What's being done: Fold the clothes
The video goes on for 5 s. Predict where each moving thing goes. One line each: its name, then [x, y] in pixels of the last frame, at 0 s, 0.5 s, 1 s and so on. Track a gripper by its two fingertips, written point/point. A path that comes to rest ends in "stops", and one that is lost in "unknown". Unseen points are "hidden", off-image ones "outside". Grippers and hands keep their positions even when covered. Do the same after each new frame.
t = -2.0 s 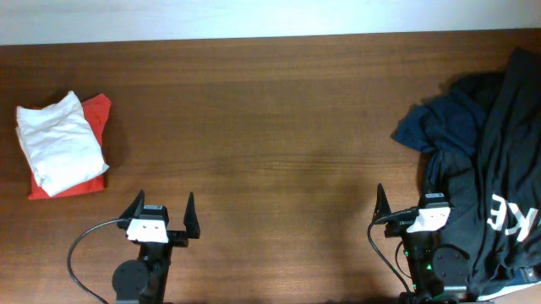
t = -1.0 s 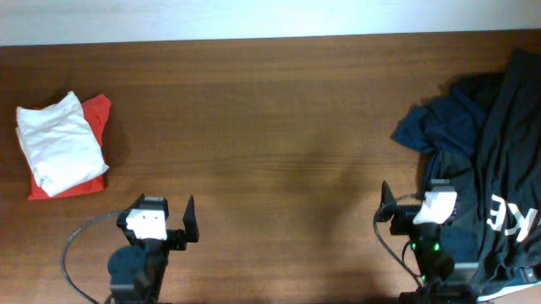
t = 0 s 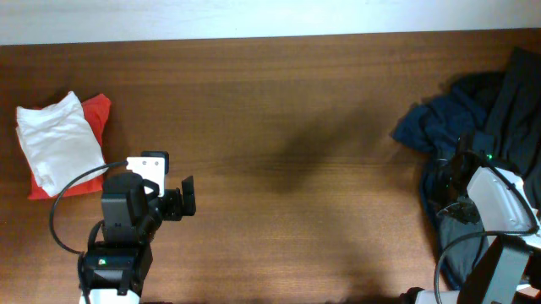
dark Nike T-shirt: [499, 179] [493, 172] [468, 159] [428, 156] [388, 153] [371, 146] [325, 135] [270, 126] [262, 126] [260, 126] [248, 120]
navy blue garment: [469, 165] [469, 171] [462, 183] [443, 187] [424, 191] [414, 198] [403, 202] [388, 200] [385, 199] stops
robot's left gripper: [145, 179]/[190, 180] [145, 179]/[190, 180] [145, 178]/[190, 179] [146, 179]/[191, 180] [163, 169]/[206, 175] [239, 175]/[250, 178] [146, 101]/[146, 101] [89, 74]/[89, 74] [202, 168]/[233, 153] [245, 185]/[273, 166] [217, 176]/[217, 176]
robot's right gripper: [447, 210]/[457, 215] [458, 201]/[458, 201] [335, 151]/[335, 150] [257, 119]/[257, 119] [234, 149]/[265, 126] [351, 133]/[389, 143] [378, 135]/[421, 142] [391, 137]/[434, 145] [391, 137]/[435, 145] [391, 137]/[435, 145] [394, 140]/[425, 146]

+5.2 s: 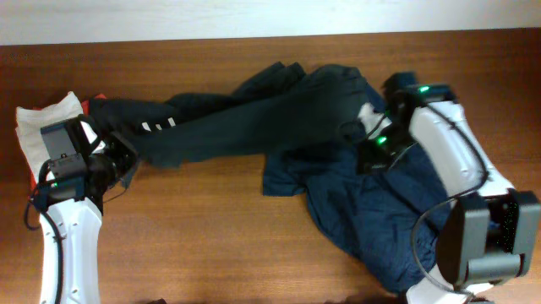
dark Nike T-shirt: [243, 118] [238, 123] [250, 139] [249, 139] [266, 129] [280, 107] [266, 44] [290, 80] [288, 123] [287, 106] [279, 106]
navy blue garment: [382, 196] [391, 194] [469, 198] [476, 198] stops
robot's left gripper: [133, 151]/[133, 151] [143, 172]/[143, 172] [140, 175]/[140, 175] [140, 176]/[140, 176] [140, 170]/[140, 170] [53, 80]/[53, 80] outside [187, 169]/[187, 169] [206, 138]/[221, 129] [210, 162]/[210, 162] [78, 73]/[78, 73]
robot's right gripper: [356, 170]/[357, 170] [346, 148]/[347, 148] [393, 148]/[412, 159] [351, 169]/[368, 177] [382, 157]/[382, 157] [523, 70]/[523, 70] outside [432, 167]/[433, 167] [441, 174]/[441, 174] [440, 174]/[440, 174] [479, 96]/[479, 96]

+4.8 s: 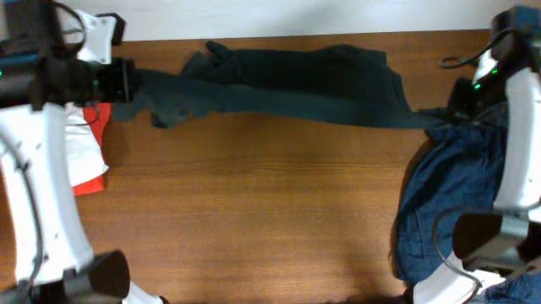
dark Nike T-shirt: [281, 88] [277, 133] [285, 122] [292, 142] [292, 155] [292, 153] [290, 149] [288, 144] [281, 152] [279, 147] [279, 139]
robot's left gripper: [145, 82]/[145, 82] [105, 52]/[105, 52] outside [188, 198]/[188, 198] [161, 179]/[188, 170] [154, 169]/[154, 169] [173, 206]/[192, 196] [199, 196]/[204, 193] [149, 225]/[149, 225] [136, 204]/[136, 204] [149, 152]/[149, 152]
robot's right gripper: [460, 121]/[460, 121] [475, 77]/[475, 77] outside [437, 200]/[438, 200] [448, 202]/[448, 202] [446, 201]/[447, 201] [445, 199]/[446, 200] [445, 199]/[446, 200] [436, 201]/[437, 201] [433, 192]/[434, 192] [421, 136]/[422, 137]

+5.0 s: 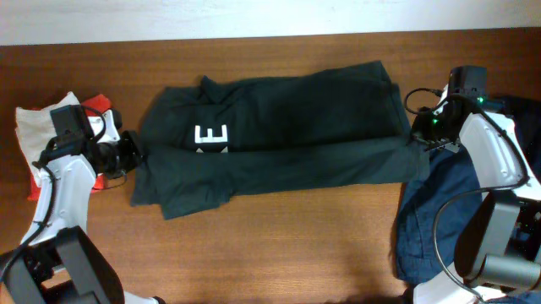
dark Nike T-shirt: [279, 139] [278, 138] [277, 137] [277, 137] [275, 137] [272, 138] [269, 139] [267, 148] [265, 157] stops
robot's left gripper: [149, 152]/[149, 152] [136, 149]/[154, 139] [209, 190]/[232, 192] [217, 198]/[217, 198] [231, 141]/[246, 143] [131, 191]/[162, 176] [146, 206]/[146, 206] [121, 222]/[121, 222] stops
robot's right gripper: [421, 136]/[422, 137] [407, 130]/[421, 136] [400, 168]/[407, 170] [400, 168]/[407, 170] [400, 168]/[407, 171] [399, 179]/[407, 182] [402, 183]/[403, 183] [399, 170]/[409, 174] [407, 208]/[407, 208] [386, 168]/[404, 175] [375, 169]/[387, 174]

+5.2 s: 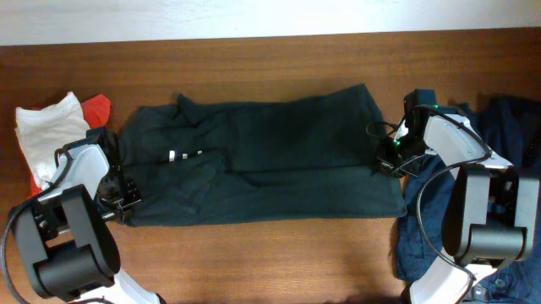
robot's left gripper: [123, 223]/[123, 223] [123, 222]/[123, 222] [141, 183]/[156, 177] [245, 169]/[263, 186] [254, 182]/[256, 184] [231, 151]/[252, 162] [241, 185]/[243, 186] [233, 154]/[237, 155] [161, 99]/[187, 96] [159, 103]/[181, 100] [160, 109]/[170, 108]
robot's right gripper: [378, 171]/[382, 173] [384, 145]/[391, 149] [387, 187]/[391, 188] [386, 188]/[391, 190] [386, 188]/[391, 190] [386, 188]/[391, 190] [386, 188]/[391, 190] [387, 190]/[392, 192] [389, 145]/[412, 153] stops

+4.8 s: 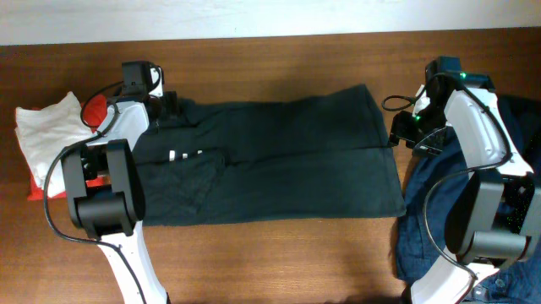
dark Nike T-shirt: [260, 161] [260, 161] [260, 163] [260, 171] [258, 177] [258, 187] stops
robot's left gripper: [156, 109]/[177, 105] [174, 115]/[174, 115] [171, 121]/[171, 121] [171, 121]/[171, 121] [150, 134]/[150, 134] [135, 186]/[135, 186] [142, 195]/[142, 195] [140, 197]/[162, 189] [172, 187]/[189, 182] [198, 161]/[198, 161] [183, 177]/[189, 177]
robot's right gripper: [389, 145]/[412, 153] [384, 114]/[410, 121] [345, 86]/[369, 88] [400, 114]/[400, 114] [393, 125]/[393, 125] [419, 166]/[420, 166] [415, 179]/[421, 180] [413, 178]/[421, 179] stops

